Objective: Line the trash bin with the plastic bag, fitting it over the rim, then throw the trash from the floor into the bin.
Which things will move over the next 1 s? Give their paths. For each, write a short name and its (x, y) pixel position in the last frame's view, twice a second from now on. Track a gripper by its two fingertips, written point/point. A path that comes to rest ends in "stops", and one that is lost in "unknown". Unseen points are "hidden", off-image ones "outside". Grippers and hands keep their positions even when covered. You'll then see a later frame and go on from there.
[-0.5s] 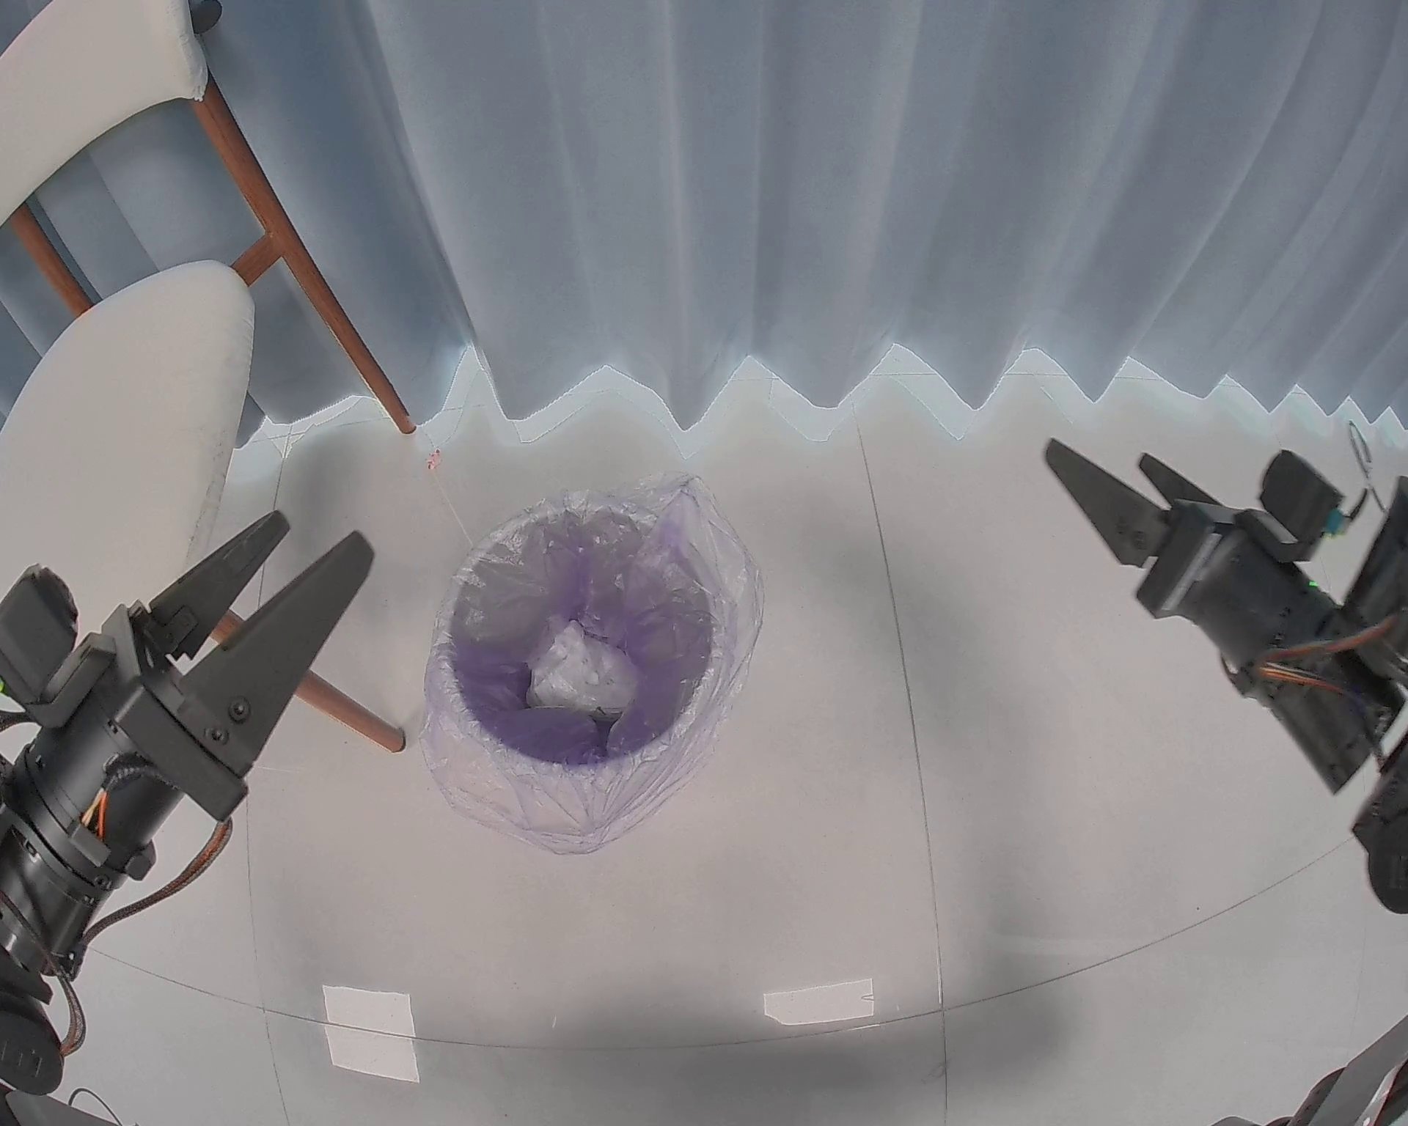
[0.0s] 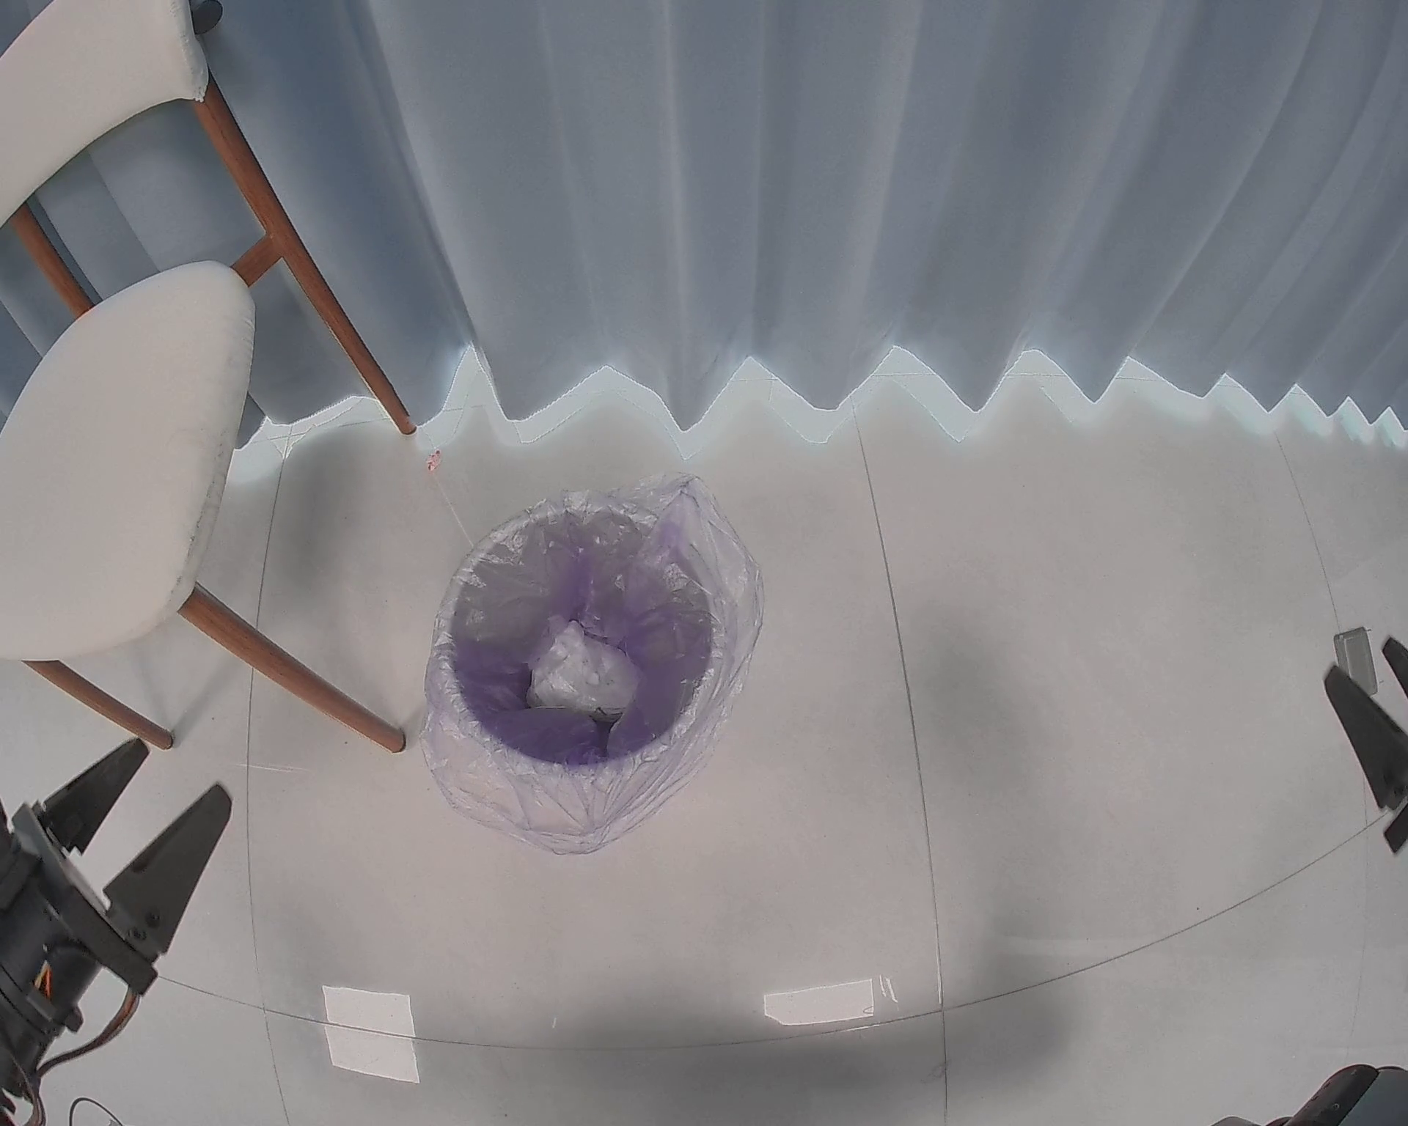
robot's left gripper: (141, 754)/(218, 805) (89, 945)/(182, 989) (43, 938)/(133, 965)
robot's right gripper: (1337, 689)/(1390, 664) (1329, 929)/(1400, 889) (1336, 932)/(1407, 892)

